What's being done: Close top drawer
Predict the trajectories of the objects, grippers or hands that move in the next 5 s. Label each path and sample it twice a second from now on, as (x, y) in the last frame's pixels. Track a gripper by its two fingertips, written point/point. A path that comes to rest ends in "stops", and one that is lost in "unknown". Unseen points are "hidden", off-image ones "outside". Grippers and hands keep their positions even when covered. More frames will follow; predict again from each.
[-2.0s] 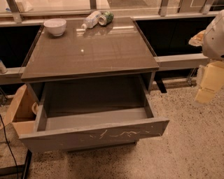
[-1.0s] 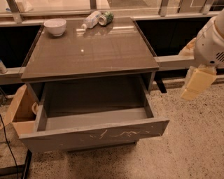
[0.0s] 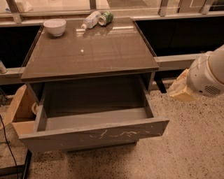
yellow-fingered robot gripper: (168, 91)/(170, 96) (164, 102)/(164, 106) (159, 110)/(160, 114) (148, 124)/(149, 128) (141, 131)/(141, 135) (137, 136)/(137, 140) (135, 139)/(135, 143) (131, 139)/(131, 142) (127, 136)/(127, 140) (124, 134)/(123, 138) (121, 131)/(121, 134)

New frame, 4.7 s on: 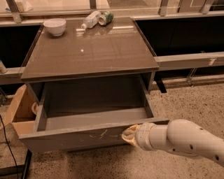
scratched gray drawer: (95, 110) (94, 107) (93, 98) (92, 90) (92, 89) (92, 88) (92, 86) stops
yellow-fingered robot gripper: (123, 133)/(122, 137) (120, 130)/(120, 133) (117, 120)/(116, 123) (114, 111)/(113, 114) (112, 107)/(112, 111) (111, 104)/(111, 108) (109, 101)/(109, 105) (108, 100)/(107, 103) (109, 102)/(109, 106) (112, 108)/(112, 111) (113, 108)/(112, 115)

